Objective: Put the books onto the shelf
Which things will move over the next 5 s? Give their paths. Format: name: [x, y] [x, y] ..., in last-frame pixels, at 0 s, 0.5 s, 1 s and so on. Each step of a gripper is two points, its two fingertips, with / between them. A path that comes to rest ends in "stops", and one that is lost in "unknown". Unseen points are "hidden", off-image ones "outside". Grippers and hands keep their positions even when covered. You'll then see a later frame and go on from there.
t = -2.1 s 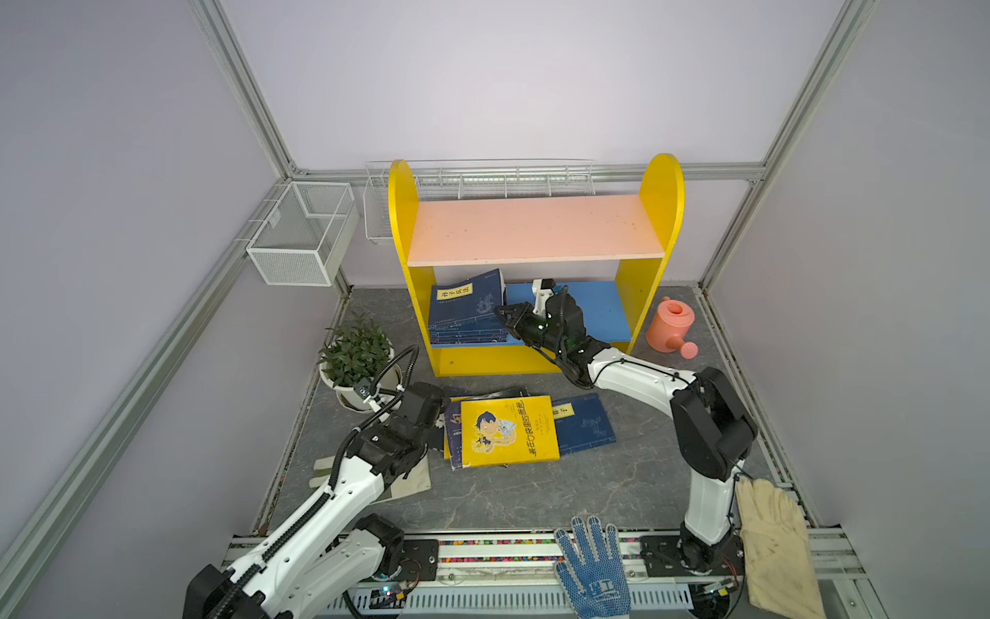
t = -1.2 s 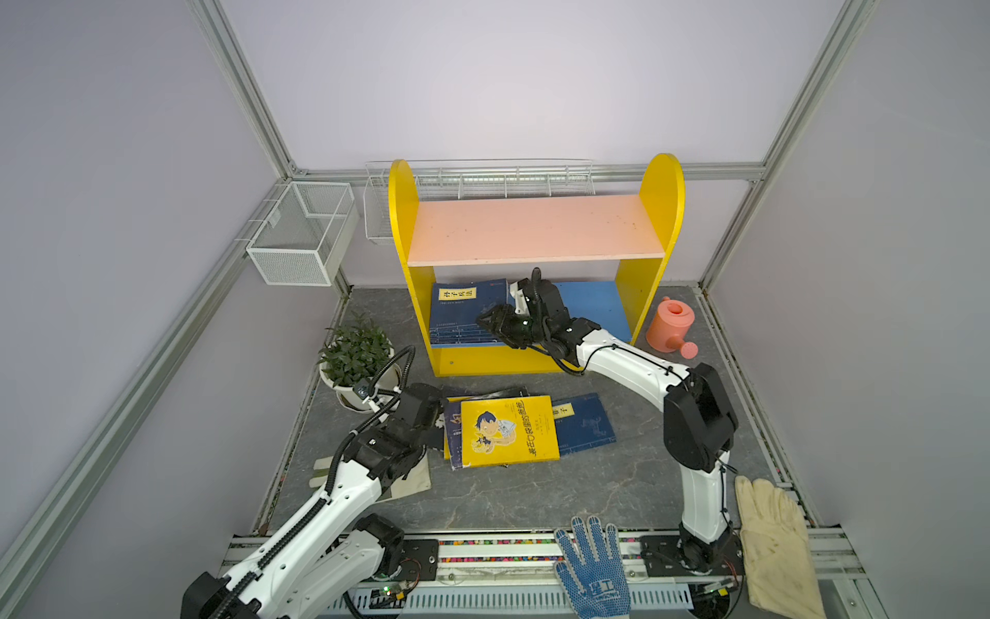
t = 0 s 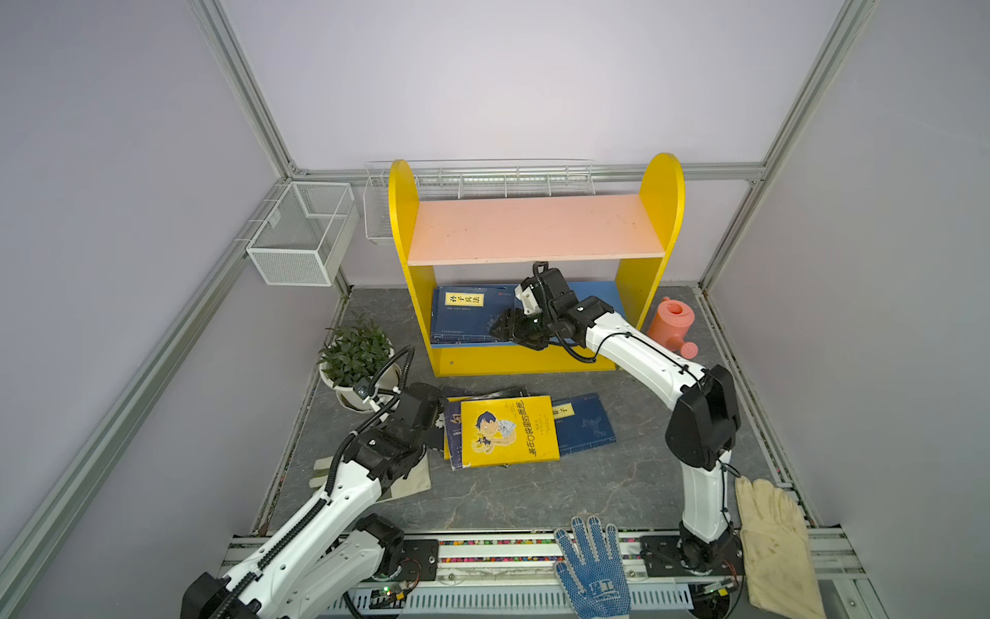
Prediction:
left gripper: [441, 424]/[438, 441] [441, 424]/[438, 441] [441, 422]/[438, 439] [442, 422]/[439, 439] [444, 422]/[441, 439] [444, 422]/[441, 439] [456, 416]/[452, 433] [486, 401]/[481, 416] [527, 392]/[520, 406] [591, 408]/[580, 422] [575, 407]/[563, 419]
right gripper: [492, 323]/[493, 334] [495, 325]/[497, 336] [512, 348]/[518, 361] [510, 348]/[520, 364] [500, 340]/[510, 356] [497, 337]/[509, 352] [515, 345]/[526, 360] [562, 367]/[569, 381] [602, 393]/[605, 406] [608, 424]/[608, 439] [599, 424]/[599, 436]

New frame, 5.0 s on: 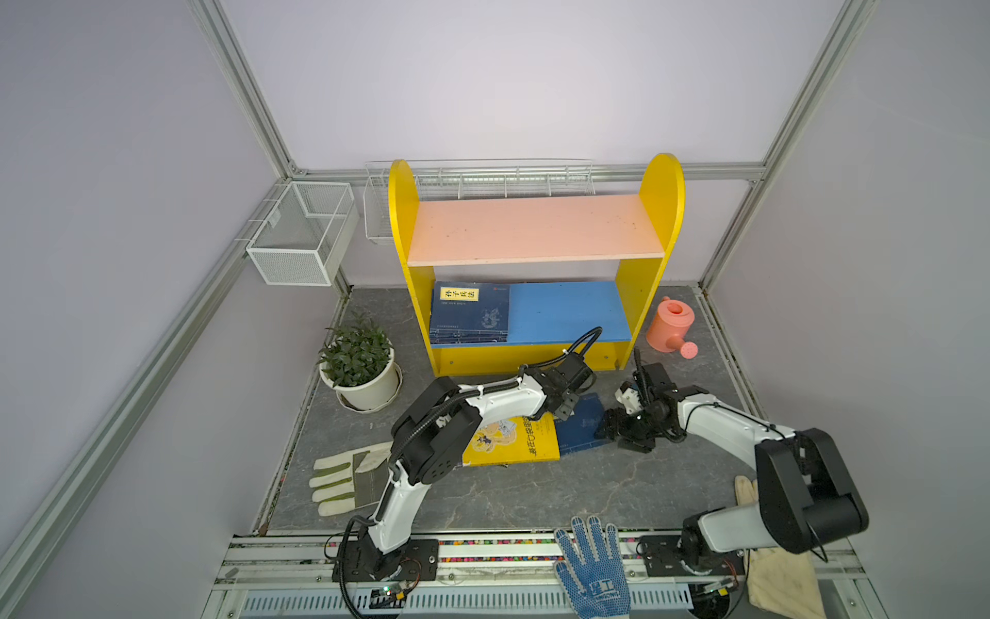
dark blue book with yellow label: [572, 424] [571, 421] [574, 413] [600, 381] [578, 335] [529, 310] [487, 297] [468, 301] stops
left gripper: [575, 407]/[563, 419] [573, 406]/[561, 419] [573, 404]/[563, 417] [585, 397]/[576, 415] [526, 388]/[519, 405] [470, 407]/[463, 425] [450, 423]/[444, 441] stops
right gripper: [599, 424]/[599, 436] [593, 418]/[596, 429] [595, 408]/[600, 418] [624, 382]/[628, 393] [603, 345]/[607, 356] [557, 322]/[561, 333] [513, 307]/[517, 317] [495, 311]/[498, 320] [481, 311]/[484, 320] [493, 314]/[496, 325] [508, 326]/[514, 341]

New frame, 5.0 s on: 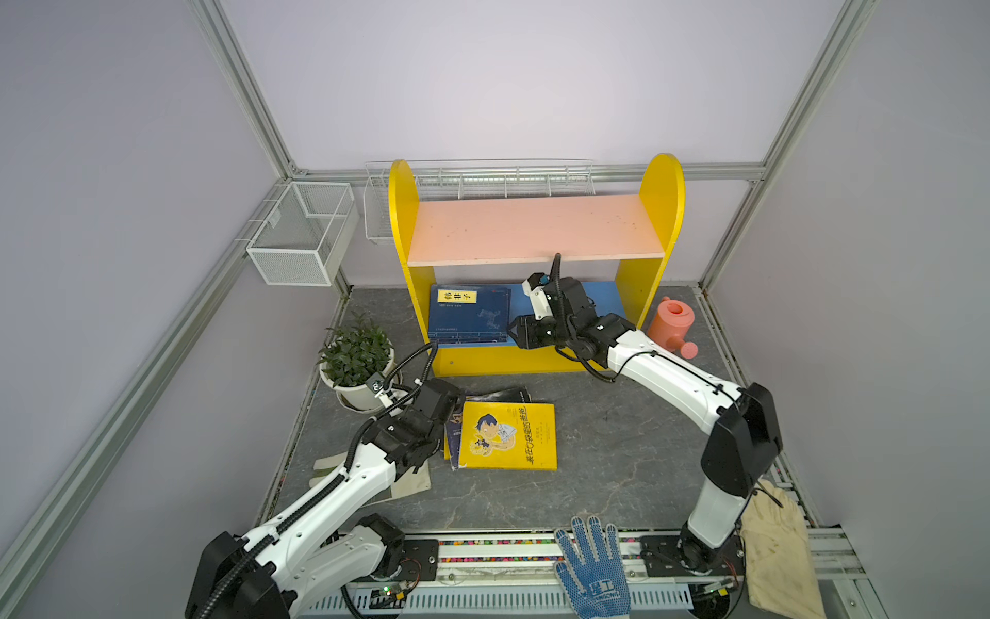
yellow cartoon book: [507, 435] [507, 435] [507, 435] [507, 435] [507, 435] [507, 435] [507, 435] [514, 407] [522, 374] [528, 359] [534, 347]
left gripper: [445, 427]/[441, 446] [445, 427]/[441, 446] [445, 427]/[441, 446] [446, 426]/[441, 445] [449, 422]/[444, 441] [473, 414]/[469, 430] [476, 416]/[472, 433] [480, 402]/[476, 420] [485, 385]/[480, 404] [491, 371]/[485, 389] [498, 357]/[489, 373]
right gripper: [509, 327]/[515, 342] [492, 351]/[503, 370] [479, 345]/[489, 363] [478, 341]/[488, 358] [483, 344]/[495, 362] [539, 413]/[543, 426] [539, 436]/[538, 447] [543, 406]/[543, 415] [548, 369]/[550, 377] [556, 355]/[558, 362] [565, 345]/[566, 351]

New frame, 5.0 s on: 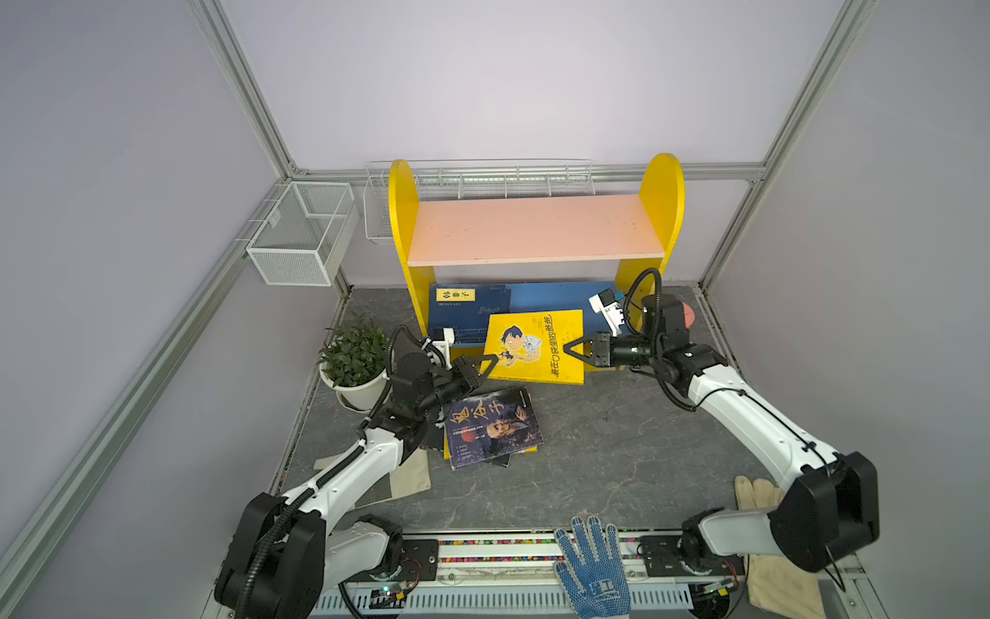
yellow cartoon book: [534, 347] [559, 344] [573, 329] [582, 308] [585, 303] [591, 304] [588, 311] stops
left gripper: [498, 357]/[489, 373] [526, 346]/[517, 364] [542, 329]/[534, 348] [551, 311]/[546, 329] [557, 306]/[553, 325] [567, 305]/[564, 322] [572, 316]/[569, 333] [551, 339]/[545, 356] [529, 362]/[521, 379] [471, 419]/[463, 436] [466, 436]/[458, 455]
right gripper: [565, 345]/[566, 351] [626, 342]/[628, 356] [647, 343]/[648, 360] [648, 347]/[648, 364] [645, 348]/[645, 367] [643, 348]/[643, 367] [639, 350]/[639, 369] [597, 381]/[602, 398] [555, 412]/[565, 428] [525, 428]/[532, 441] [518, 432]/[523, 444]

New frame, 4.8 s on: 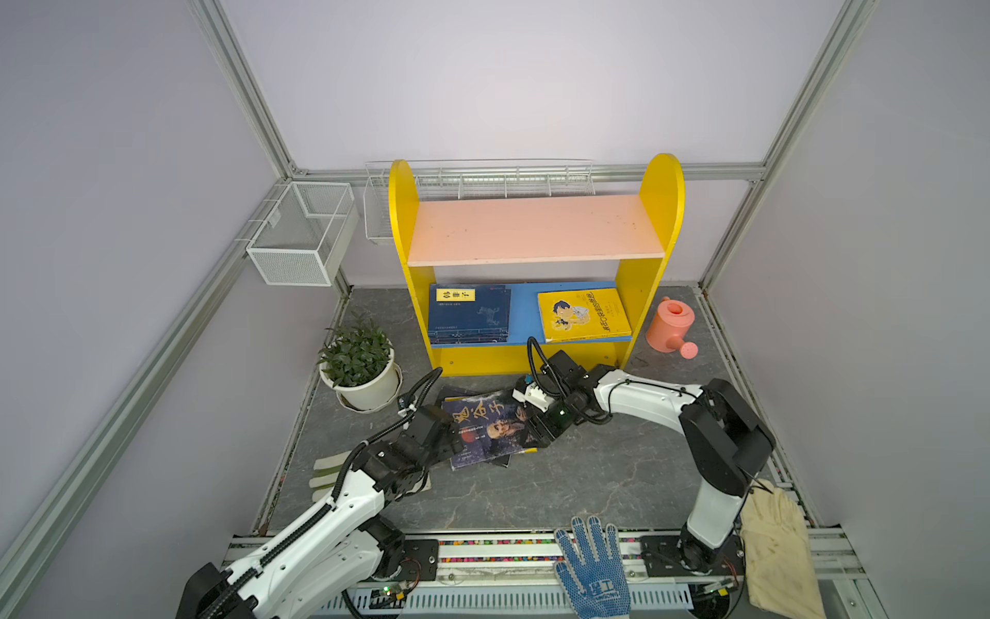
purple portrait book: [490, 429] [490, 429] [490, 429] [498, 428] [511, 418] [529, 380] [543, 341] [544, 337] [552, 329] [574, 309] [588, 299]
left gripper: [463, 435]/[455, 453] [470, 438]/[463, 457] [474, 434]/[467, 452] [478, 433]/[473, 450] [489, 432]/[484, 449] [499, 406]/[492, 424] [510, 378]/[500, 395] [510, 367]/[499, 384] [521, 355]/[511, 373] [545, 332]/[535, 351] [563, 320]/[555, 337]
right gripper: [518, 432]/[523, 444] [518, 432]/[523, 444] [518, 432]/[523, 444] [526, 435]/[528, 448] [543, 417]/[544, 427] [562, 384]/[565, 393] [577, 354]/[580, 364] [579, 351]/[582, 361] [589, 347]/[592, 357] [637, 349]/[640, 364] [663, 351]/[665, 369]

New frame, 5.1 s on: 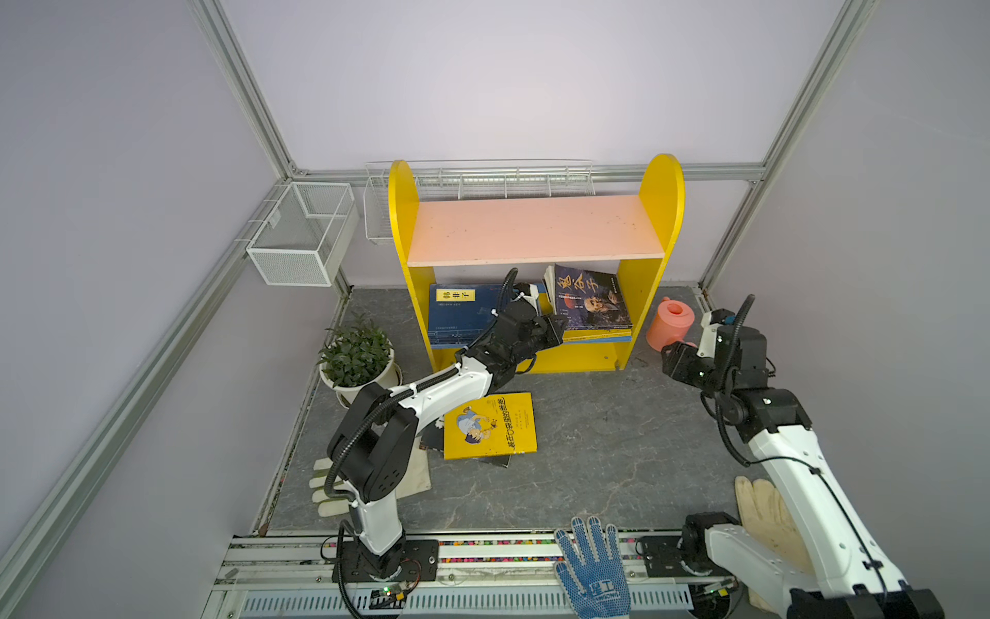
left gripper: [566, 319]/[558, 336] [568, 316]/[562, 331] [572, 322]/[567, 340] [570, 328]/[566, 345] [568, 341]/[564, 358] [565, 344]/[560, 362] [563, 340]/[558, 358] [546, 349]/[540, 367] [482, 405]/[476, 422] [470, 420]/[465, 437] [468, 422]/[464, 439]
right gripper: [664, 351]/[665, 370] [664, 353]/[665, 371] [663, 353]/[665, 371] [662, 353]/[664, 371] [662, 353]/[664, 371] [662, 353]/[664, 371] [660, 354]/[662, 373] [609, 386]/[618, 405] [542, 431]/[553, 442] [526, 435]/[530, 445] [517, 419]/[517, 427]

